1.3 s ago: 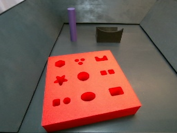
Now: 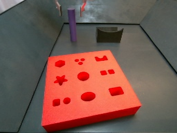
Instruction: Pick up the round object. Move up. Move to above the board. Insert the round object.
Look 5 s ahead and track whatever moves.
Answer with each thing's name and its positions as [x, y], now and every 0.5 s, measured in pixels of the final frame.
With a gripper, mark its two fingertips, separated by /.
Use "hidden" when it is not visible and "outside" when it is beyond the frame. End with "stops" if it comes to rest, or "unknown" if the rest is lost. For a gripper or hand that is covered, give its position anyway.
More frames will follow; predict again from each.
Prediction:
purple cylinder: [72, 25] [72, 24] [72, 25] [72, 25] [71, 17] [69, 8] [66, 4] [65, 0] [72, 0] [80, 0] [84, 8]
gripper: [81, 16]/[63, 15] [77, 18]/[67, 17] [76, 18]/[68, 18] [77, 18]/[69, 18] [76, 9]/[68, 9] outside outside outside outside outside outside

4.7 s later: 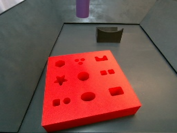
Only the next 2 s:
purple cylinder: [83, 0] [84, 13] [85, 27] [86, 41] [87, 52]
gripper: outside outside [94, 26]/[78, 24] [96, 35]/[80, 32] [97, 46]/[82, 43]

